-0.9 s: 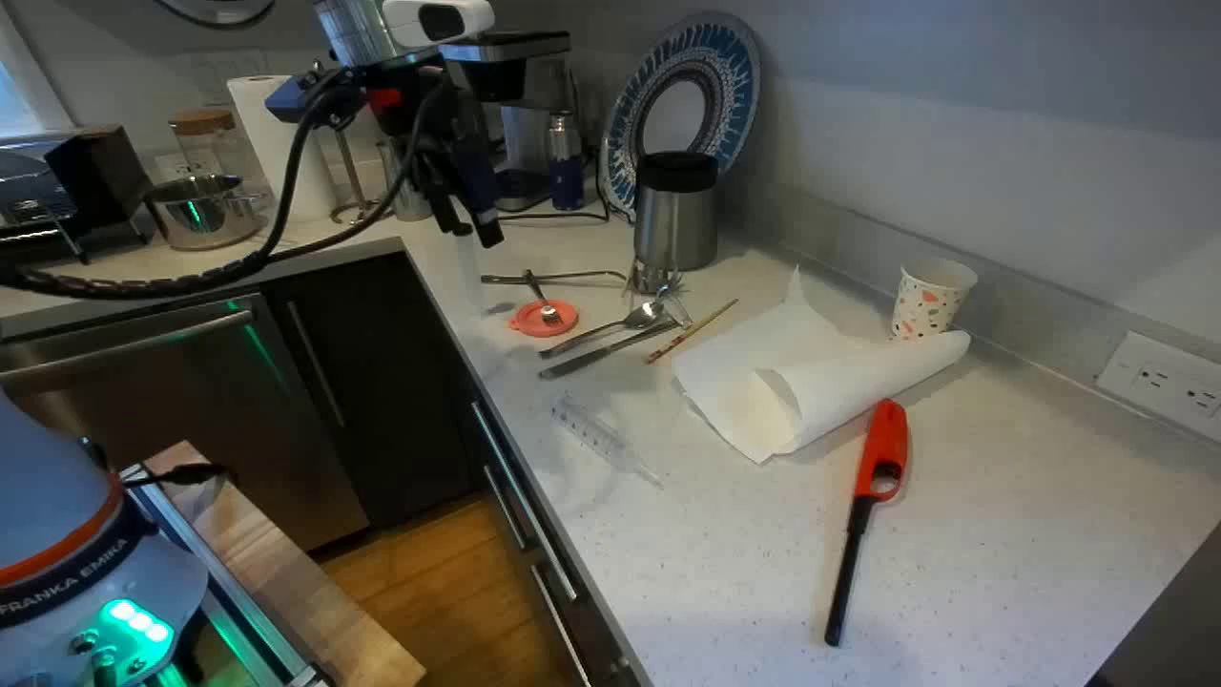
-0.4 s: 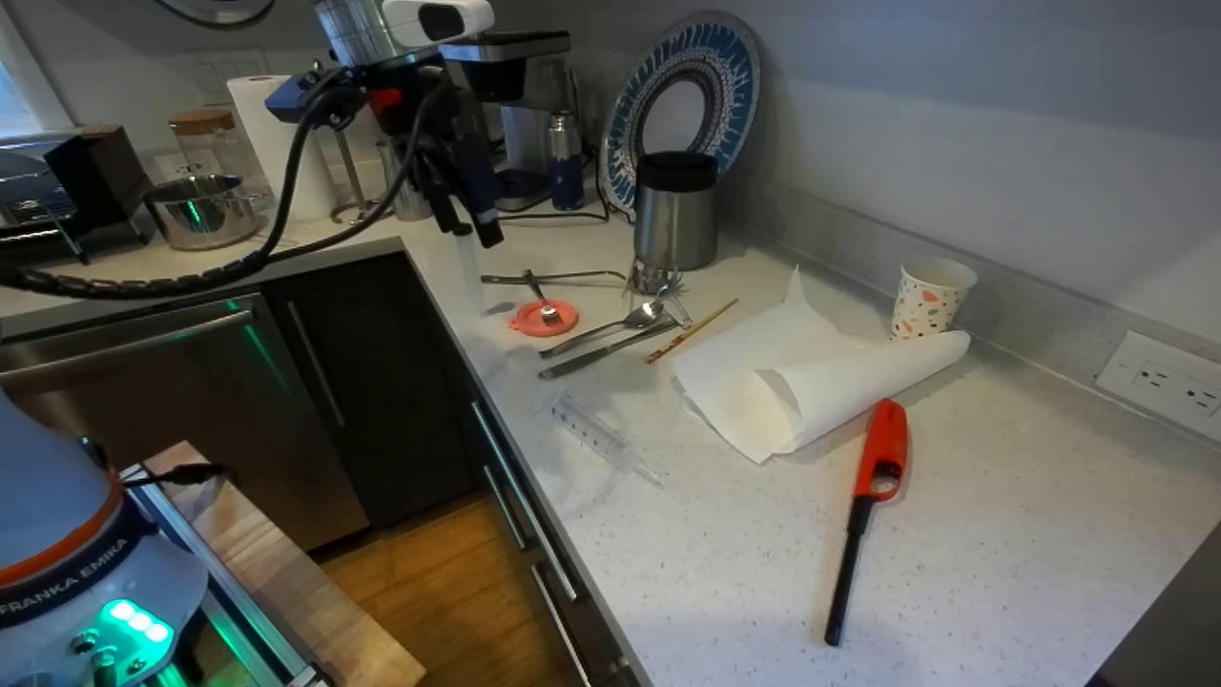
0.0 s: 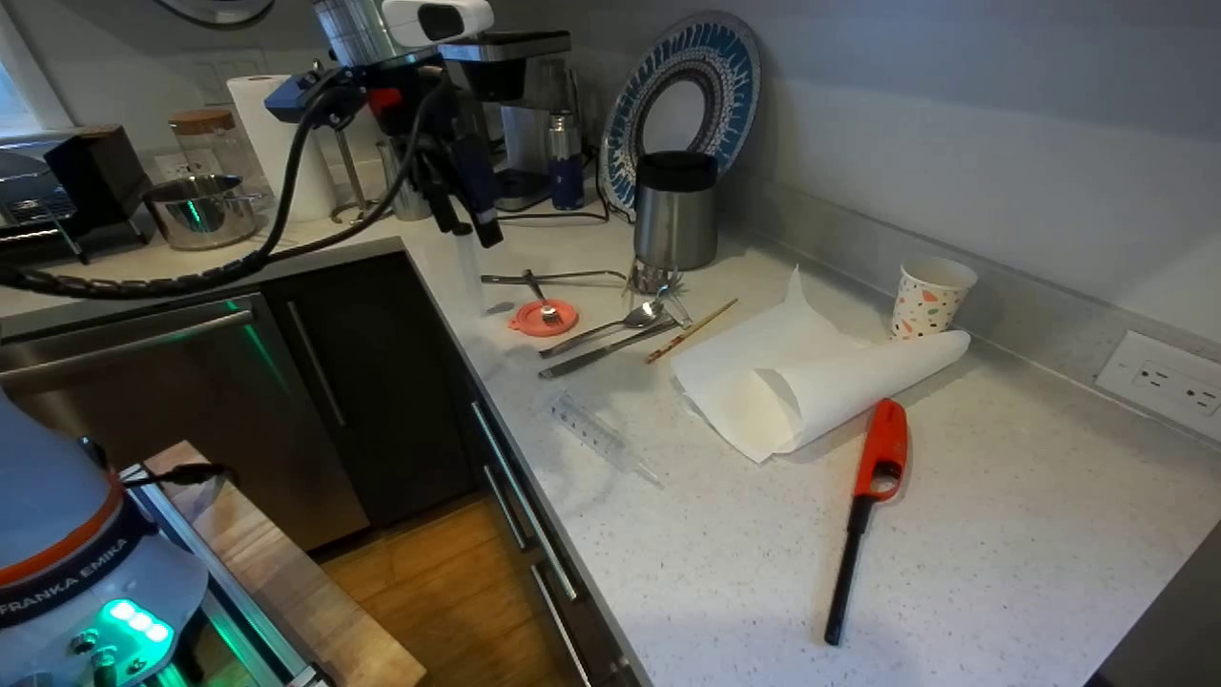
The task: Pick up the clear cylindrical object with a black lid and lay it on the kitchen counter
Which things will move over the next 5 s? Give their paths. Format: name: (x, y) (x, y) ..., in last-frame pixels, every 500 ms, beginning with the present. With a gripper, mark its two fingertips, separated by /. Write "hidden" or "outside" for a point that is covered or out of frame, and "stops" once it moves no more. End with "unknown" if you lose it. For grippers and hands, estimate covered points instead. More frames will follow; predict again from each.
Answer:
clear tube with black lid: (469, 271) (469, 271) (469, 271) (469, 271) (469, 271) (471, 271) (475, 269) (464, 246) (444, 206) (452, 207) (476, 200)
gripper: (494, 244)/(454, 232) (451, 282)/(412, 267) (429, 297)/(387, 283) (460, 253)/(418, 246) (474, 264)/(433, 257) (475, 277)/(457, 274) (483, 274)/(473, 273) (460, 232)/(450, 236) (446, 202)/(437, 208) (449, 198)/(440, 204) (478, 188)/(469, 195)

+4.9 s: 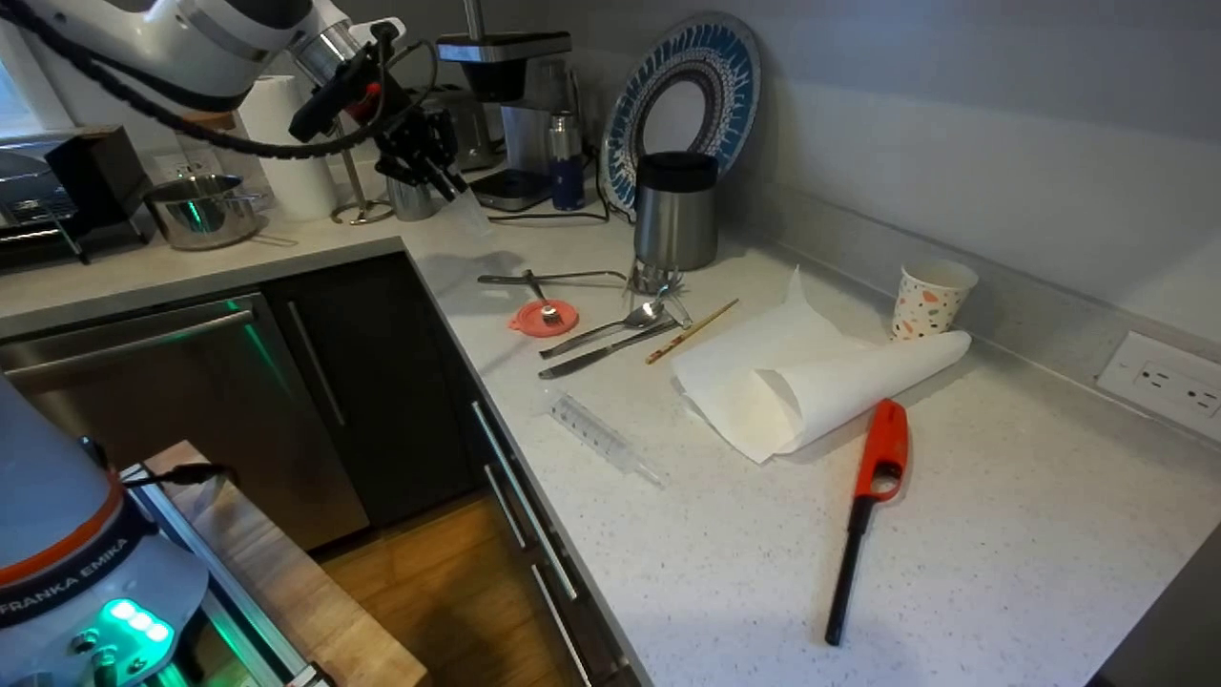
clear tube with black lid: (465, 200) (505, 199) (538, 199) (551, 202) (556, 206) (568, 216) (581, 228) (590, 237) stops
gripper: (465, 189)/(456, 196) (524, 182)/(517, 191) (541, 191)/(535, 200) (551, 196)/(547, 205) (553, 201)/(548, 209) (563, 199)/(559, 208) (579, 221)/(576, 229) (587, 232)/(585, 239) (590, 228)/(585, 241) (560, 210)/(535, 234) (514, 188)/(471, 205)

